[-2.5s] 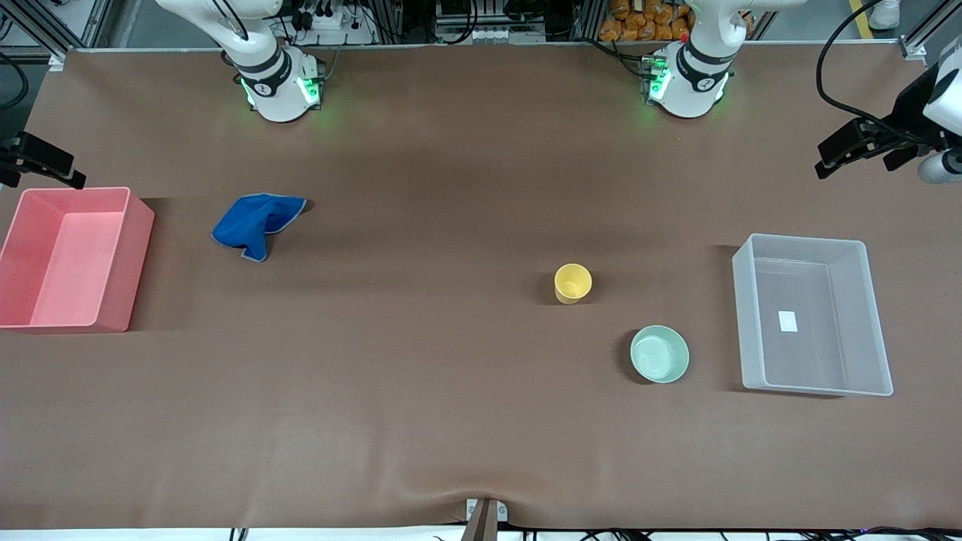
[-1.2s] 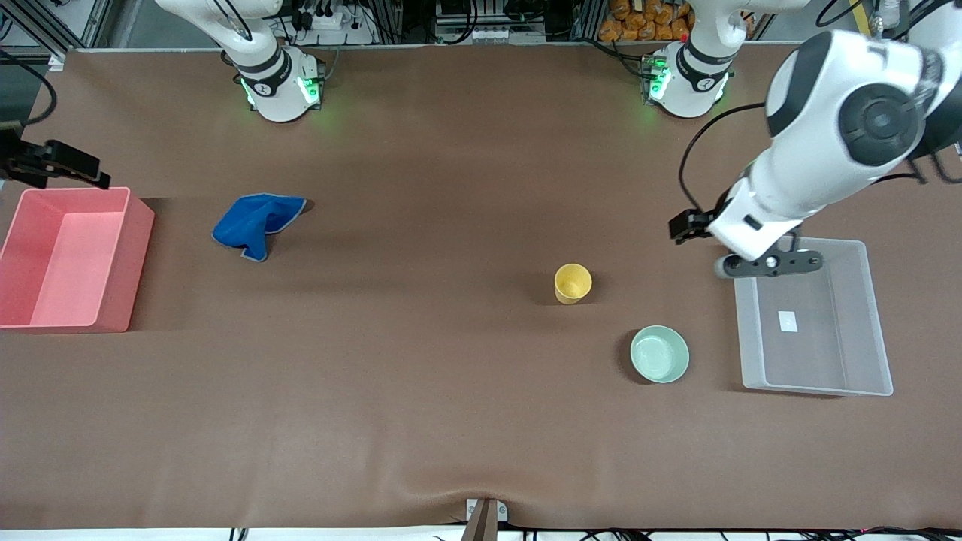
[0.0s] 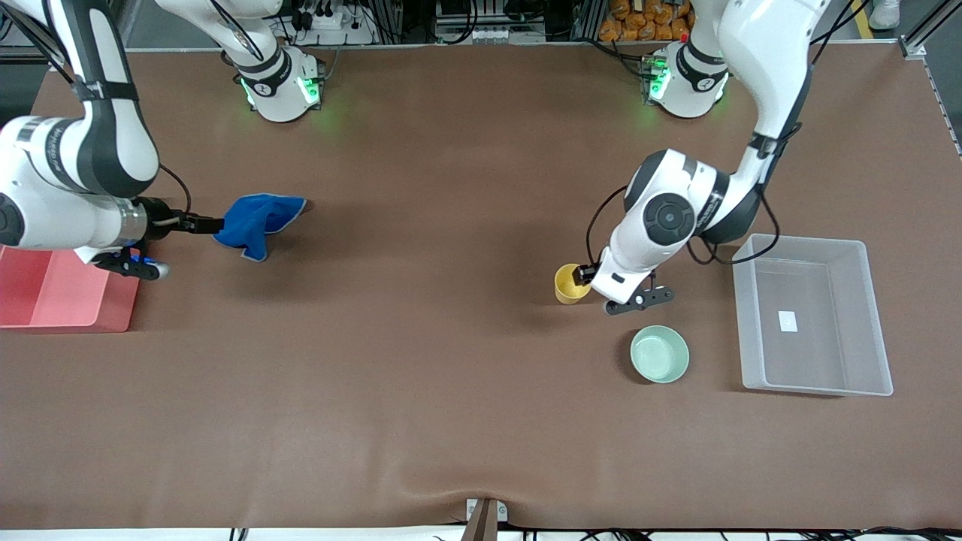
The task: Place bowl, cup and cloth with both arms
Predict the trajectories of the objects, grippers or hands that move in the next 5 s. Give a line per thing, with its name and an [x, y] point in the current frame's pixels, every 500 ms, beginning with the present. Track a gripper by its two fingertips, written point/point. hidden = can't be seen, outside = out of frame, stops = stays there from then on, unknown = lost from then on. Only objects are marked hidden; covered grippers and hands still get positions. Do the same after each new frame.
yellow cup: [573, 283] [573, 283] [574, 285] [689, 283] [806, 281] [810, 280] [804, 277] [798, 274] stops
blue cloth: [257, 221] [257, 221] [257, 221] [258, 221] [260, 221] [260, 224] [225, 235] [188, 248] [145, 253] [90, 246] [35, 239]
robot's left gripper: [584, 281]/[618, 272] [576, 282]/[599, 275] [587, 282]/[588, 282] [690, 285]/[692, 285] [824, 281]/[825, 281] [828, 280]/[829, 280] [813, 276]/[814, 276] [803, 275]/[816, 278] [819, 284]/[862, 292] [782, 297]/[828, 316] [702, 319]/[737, 349]
robot's right gripper: [182, 215]/[222, 223] [206, 229]/[241, 240] [227, 234]/[261, 245] [239, 227]/[271, 236] [254, 228]/[263, 231] [254, 233]/[255, 234] [230, 249]/[230, 249] [179, 248]/[179, 248] [117, 247]/[118, 248] [29, 243]/[30, 243] outside

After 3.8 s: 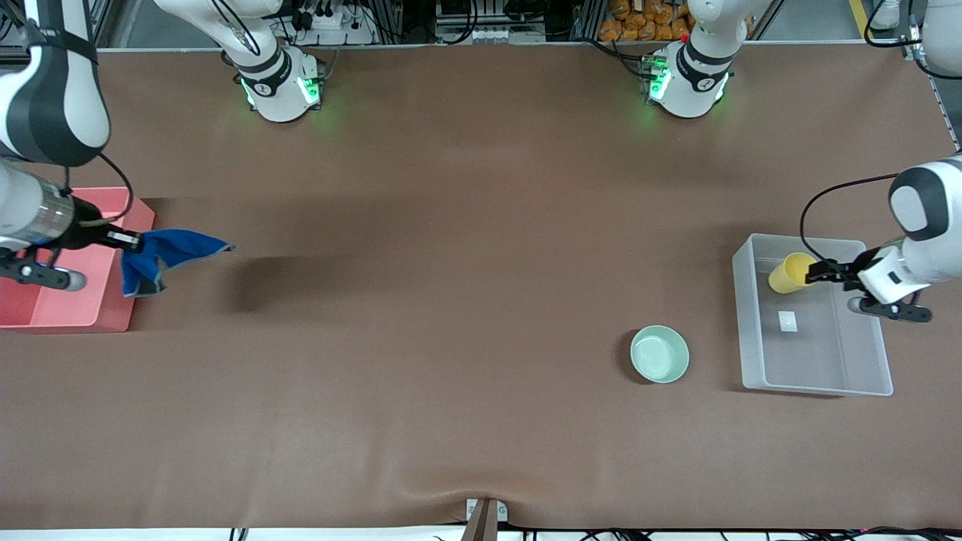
mint green bowl: [658, 355] [658, 355] [658, 355] [658, 355] [658, 355] [658, 352] [674, 352] [728, 338] [792, 325] [841, 339] [827, 358]
blue cloth: [164, 255] [109, 249] [54, 242] [20, 243] [27, 248] [30, 242] [40, 238] [57, 245] [75, 253] [86, 260] [86, 266]
robot's left gripper: [807, 280]/[840, 286] [808, 293]/[854, 308] [723, 306]/[762, 333] [684, 340]/[714, 373] [670, 352]/[695, 383] [670, 366]/[679, 376] [688, 376]/[689, 376] [729, 352]/[730, 352] [820, 332]/[821, 332] [873, 338]/[874, 338] [857, 358]/[858, 358]
robot's right gripper: [142, 246]/[142, 247] [66, 247]/[67, 247] outside outside outside outside [9, 228]/[10, 228] [27, 241]/[28, 241] [56, 250]/[56, 249] [83, 262]/[83, 262] [66, 271]/[83, 267]

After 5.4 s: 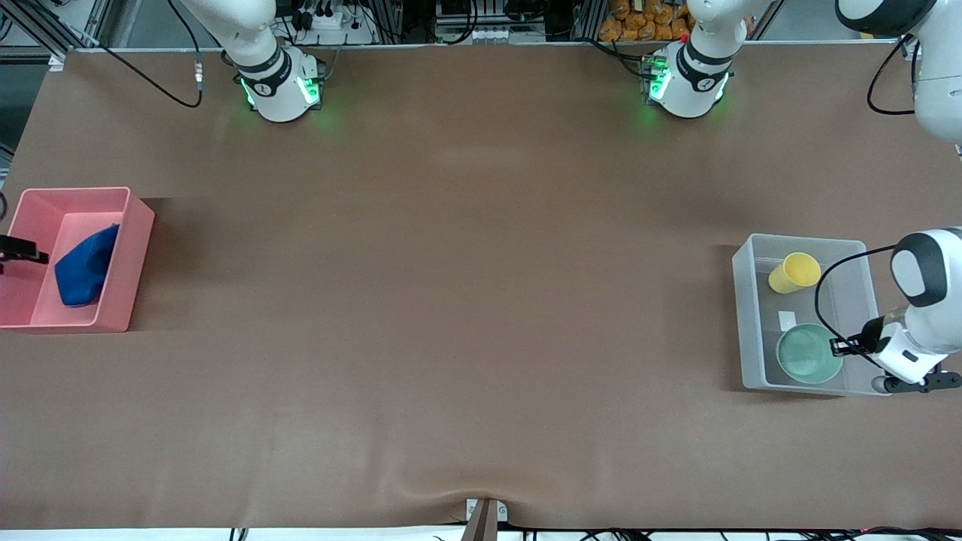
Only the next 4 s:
robot's left gripper: [836, 352]/[837, 352] [824, 353]/[840, 351] [840, 335]/[890, 332] [842, 307]/[900, 306] [848, 265]/[913, 265] [820, 231]/[885, 230] [808, 211]/[871, 211] [800, 193]/[863, 192] [806, 186]/[869, 183]
robot's right gripper: [3, 270]/[45, 260] [5, 264]/[51, 259] [49, 253]/[97, 258] [68, 202]/[122, 207] [67, 182]/[126, 182] [57, 181]/[117, 181] [41, 169]/[103, 169] stops

